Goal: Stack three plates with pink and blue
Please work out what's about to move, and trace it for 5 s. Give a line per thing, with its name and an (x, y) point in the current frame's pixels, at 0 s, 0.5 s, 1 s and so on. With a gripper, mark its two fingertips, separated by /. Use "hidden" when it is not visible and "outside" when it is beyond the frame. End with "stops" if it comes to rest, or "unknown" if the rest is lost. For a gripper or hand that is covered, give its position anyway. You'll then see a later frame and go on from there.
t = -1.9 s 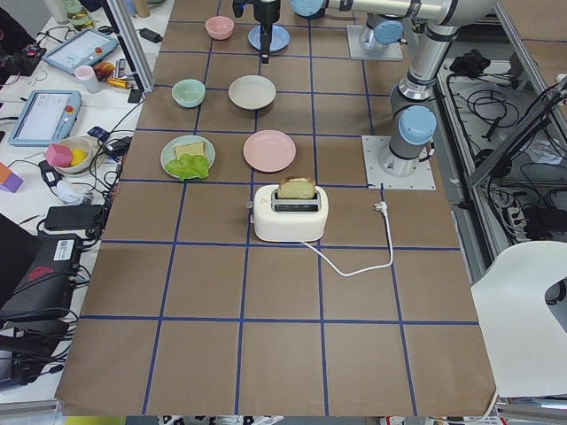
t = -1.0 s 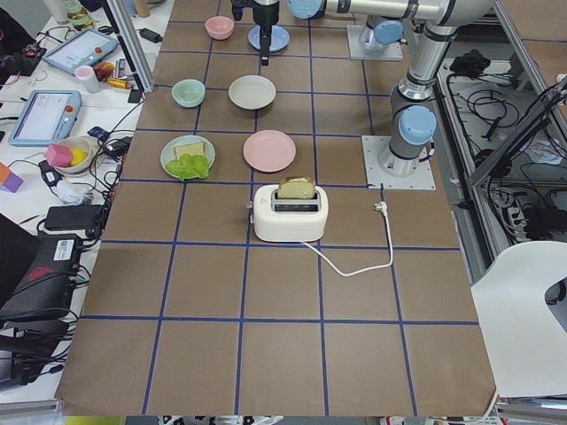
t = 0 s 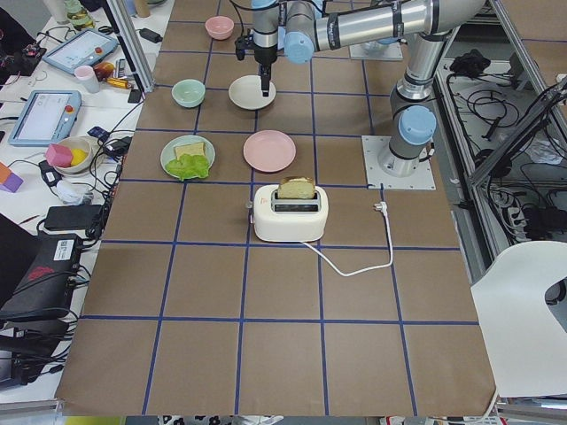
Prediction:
robot's left gripper: (266, 97)/(267, 81) (267, 112)/(267, 96) (267, 127)/(266, 111) (267, 133)/(266, 117) (270, 135)/(268, 122) (272, 137)/(271, 126) (271, 138)/(271, 130) (269, 137)/(269, 134) (267, 137)/(266, 136) (264, 139)/(264, 138) (260, 133)/(260, 132)

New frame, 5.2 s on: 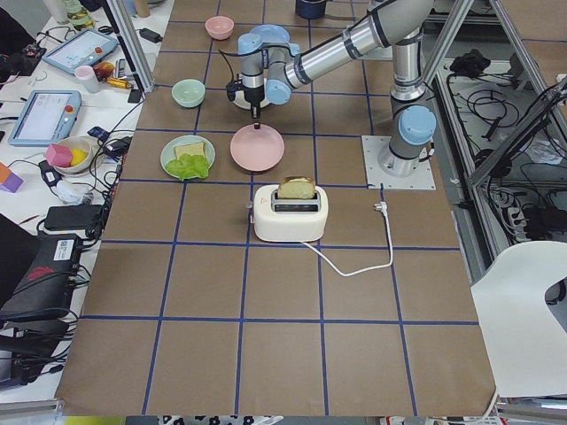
pink plate: (257, 147) (252, 130) (247, 114) (247, 104) (247, 96) (247, 87) (245, 82) (247, 81) stops
blue plate: (268, 38) hidden hidden hidden hidden (267, 38) (267, 37) (264, 31) (262, 27) (260, 24) (259, 23)
robot's left gripper: (257, 130)/(258, 129) (250, 113)/(250, 112) (247, 98)/(247, 97) (243, 85)/(243, 84) (242, 76)/(242, 75) (244, 73)/(244, 72) (243, 68)/(243, 68) (247, 70)/(247, 69) stops
robot's right gripper: outside (267, 11)/(270, 1) (264, 19)/(265, 10) (266, 27)/(267, 20) (267, 31)/(268, 27) (268, 30)/(268, 29) (268, 27)/(268, 27) (266, 20)/(266, 19) (262, 12)/(262, 11) stops

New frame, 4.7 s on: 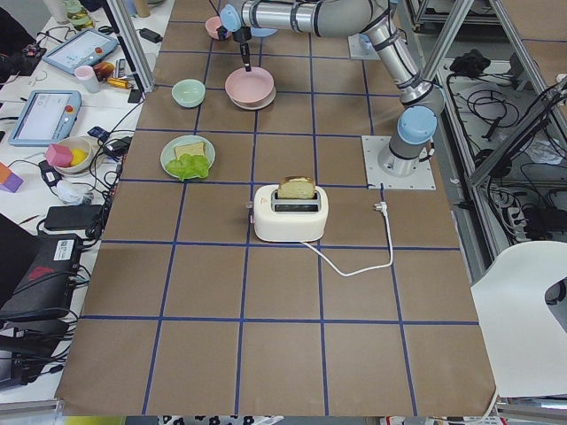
blue plate: (260, 23) (259, 23) (259, 23) (259, 23) (259, 23) (259, 23) (260, 25) (260, 26) (257, 37) (253, 50) (249, 64)
robot's left gripper: (249, 73)/(249, 73) (249, 73)/(249, 73) (249, 74)/(249, 74) (250, 75)/(250, 74) (250, 76)/(250, 76) (250, 77)/(250, 76) (252, 77)/(252, 73) (247, 62)/(247, 55) (238, 51)/(238, 42) (239, 43)/(239, 34) (247, 38)/(247, 29)
robot's right gripper: (261, 9)/(261, 9) (261, 9)/(261, 9) (261, 10)/(262, 10) (262, 10)/(262, 10) (262, 10)/(262, 9) (262, 10)/(262, 10) (262, 10)/(262, 10) (260, 12)/(260, 12) (258, 24)/(258, 23) (253, 39)/(254, 39) (251, 53)/(251, 53)

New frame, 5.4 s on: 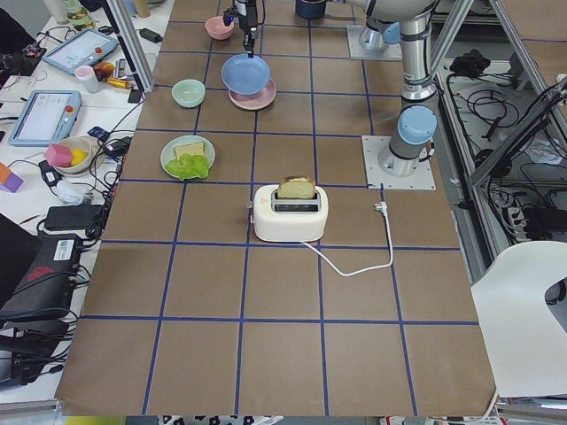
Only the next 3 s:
blue plate: (245, 74) (248, 80) (250, 85) stops
robot's left gripper: (255, 40)/(254, 31) (264, 47)/(263, 38) (268, 54)/(266, 44) (271, 61)/(270, 50) (275, 60)/(274, 47) (277, 56)/(276, 42) (273, 55)/(274, 41)
robot's right gripper: (252, 59)/(252, 58) (254, 65)/(254, 64) (248, 63)/(249, 58) (236, 32)/(239, 22) (253, 0)/outside outside outside

